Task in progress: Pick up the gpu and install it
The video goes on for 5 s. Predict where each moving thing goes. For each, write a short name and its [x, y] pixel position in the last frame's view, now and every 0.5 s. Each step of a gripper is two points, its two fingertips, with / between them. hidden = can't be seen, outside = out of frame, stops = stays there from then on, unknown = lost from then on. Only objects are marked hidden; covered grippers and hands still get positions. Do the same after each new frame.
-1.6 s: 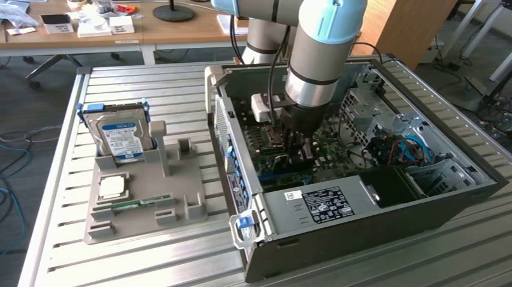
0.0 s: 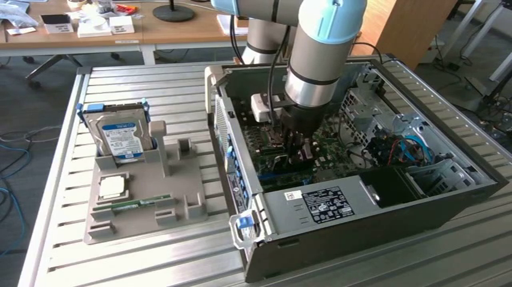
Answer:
gripper: [286, 160]/[289, 167] [286, 160]/[289, 167] [286, 161]/[289, 167] [286, 161]/[289, 167] [286, 161]/[289, 167] [286, 161]/[289, 167] [285, 158]/[290, 169] [285, 157]/[290, 171] [285, 156]/[290, 170] [286, 154]/[291, 168] [287, 147]/[293, 162]

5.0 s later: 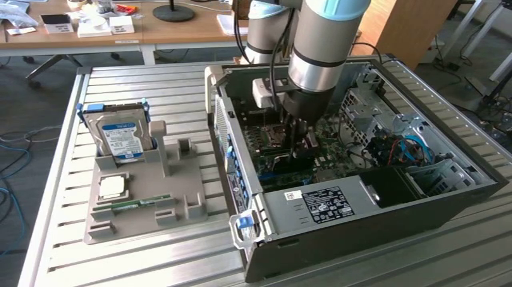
gripper: [287, 147]/[293, 162] [288, 146]/[293, 160] [288, 146]/[294, 160] [288, 145]/[294, 159] [288, 144]/[294, 158] [289, 142]/[295, 156] [289, 140]/[295, 154] stops

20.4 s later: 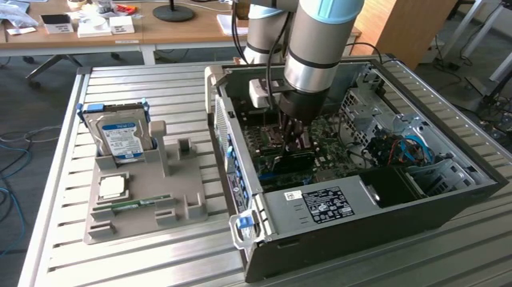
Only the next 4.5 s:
gripper: [286, 155]/[286, 155] [285, 155]/[285, 155] [285, 155]/[285, 155] [285, 155]/[285, 155] [285, 154]/[285, 154] [286, 151]/[286, 152] [287, 148]/[287, 149] [288, 145]/[288, 145] [289, 143]/[289, 143] [289, 141]/[289, 141]

